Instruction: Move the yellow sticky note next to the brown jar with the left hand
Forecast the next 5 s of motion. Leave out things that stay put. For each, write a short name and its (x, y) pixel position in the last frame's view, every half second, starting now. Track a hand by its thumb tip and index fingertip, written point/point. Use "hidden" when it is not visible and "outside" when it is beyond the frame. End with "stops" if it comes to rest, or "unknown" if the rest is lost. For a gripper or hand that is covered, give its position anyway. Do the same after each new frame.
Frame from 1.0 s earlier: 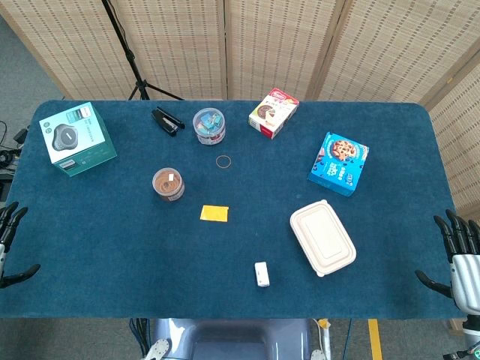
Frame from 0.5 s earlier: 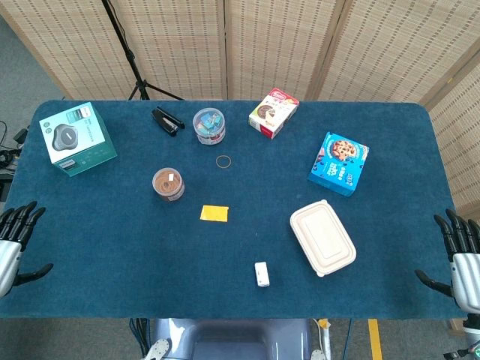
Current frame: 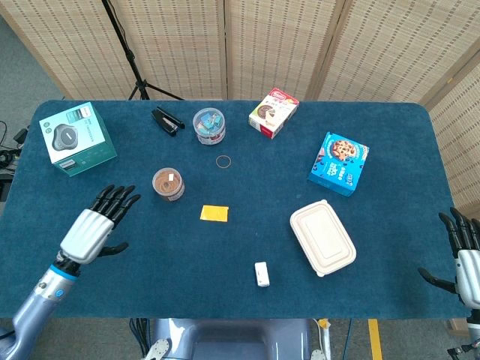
left robot hand: (127, 244)/(139, 196) (170, 230)/(189, 187) (196, 228)/(218, 194) (213, 220)/(231, 197) (219, 220)/(235, 198) (222, 220)/(236, 199) (222, 220)/(235, 201) (221, 220)/(232, 203) (218, 219)/(228, 203) (216, 217)/(225, 203) (214, 217)/(224, 203)
right robot hand: (419, 268)/(439, 214) (420, 266)/(441, 211) (425, 264)/(447, 210) (427, 262)/(449, 209) (428, 262)/(450, 209) stops

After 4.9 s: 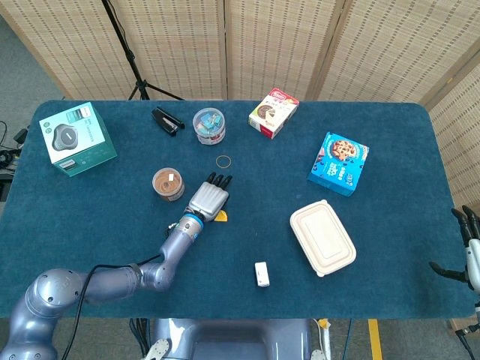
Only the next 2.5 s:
yellow sticky note: (215, 214) (215, 214) (202, 214) (186, 216) (166, 212) (158, 208)
left robot hand: (215, 217)/(224, 203) (213, 216)/(223, 203) (200, 214)/(208, 205) (182, 214)/(189, 207) (151, 215)/(157, 197) (110, 231)/(115, 176)
right robot hand: (430, 263)/(452, 209) (431, 263)/(454, 209) (429, 263)/(451, 209) (426, 264)/(448, 210) (423, 266)/(445, 210) (421, 268)/(441, 212)

